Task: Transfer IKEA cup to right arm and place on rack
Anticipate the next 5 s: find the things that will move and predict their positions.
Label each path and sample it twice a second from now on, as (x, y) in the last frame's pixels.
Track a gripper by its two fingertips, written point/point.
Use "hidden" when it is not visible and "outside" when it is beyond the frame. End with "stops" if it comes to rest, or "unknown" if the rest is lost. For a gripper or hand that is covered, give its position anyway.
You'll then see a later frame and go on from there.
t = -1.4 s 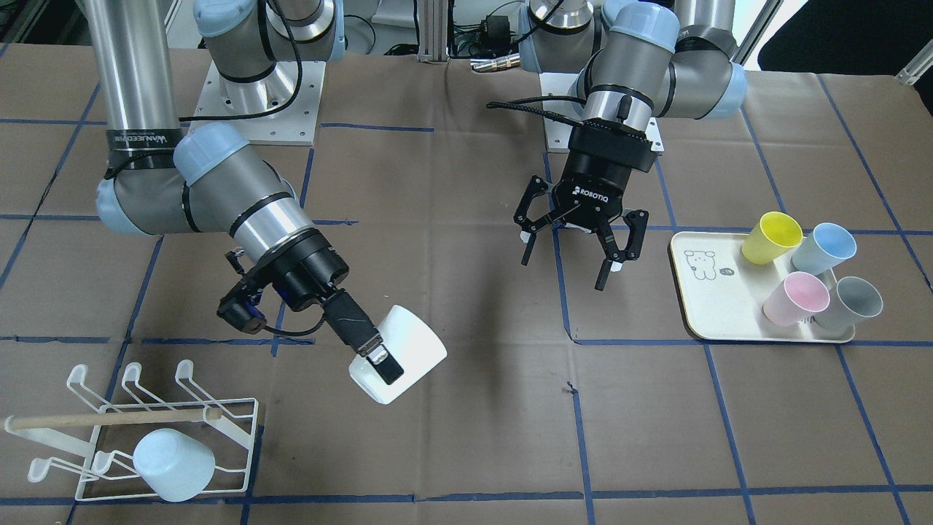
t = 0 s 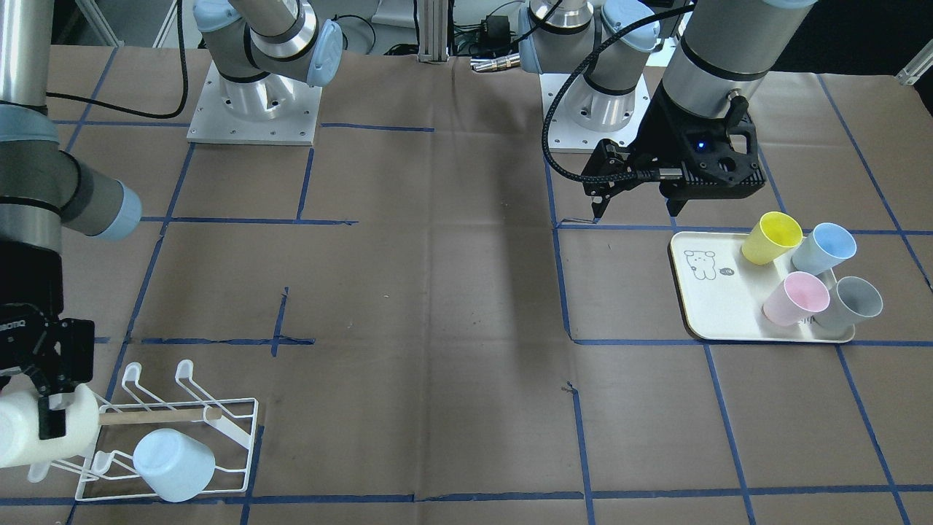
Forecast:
white cup: (44, 426) (29, 441) (14, 456) (3, 468) (11, 469) (18, 470) (27, 471) (48, 475) (63, 477) stops
robot's right gripper: (54, 439)/outside outside outside outside (13, 483)/outside (30, 485)/outside (33, 483)/outside (39, 475)/outside (4, 468)/outside outside (37, 400)/outside

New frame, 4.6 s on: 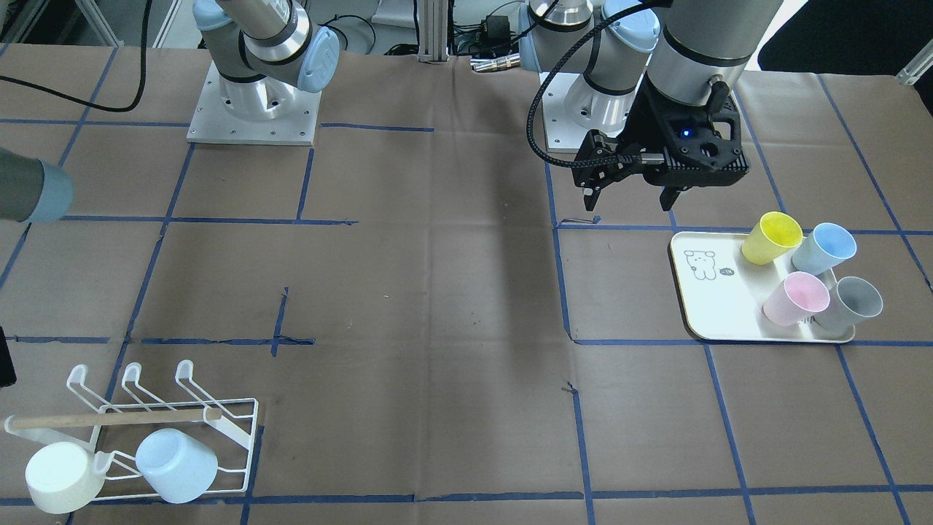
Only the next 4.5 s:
robot's right gripper: outside (50, 394)/outside (180, 306)/(114, 306) (264, 207)/(202, 211) (269, 173)/(203, 172) (280, 176)/(213, 172) (284, 170)/(216, 168) (281, 163)/(213, 160) stops

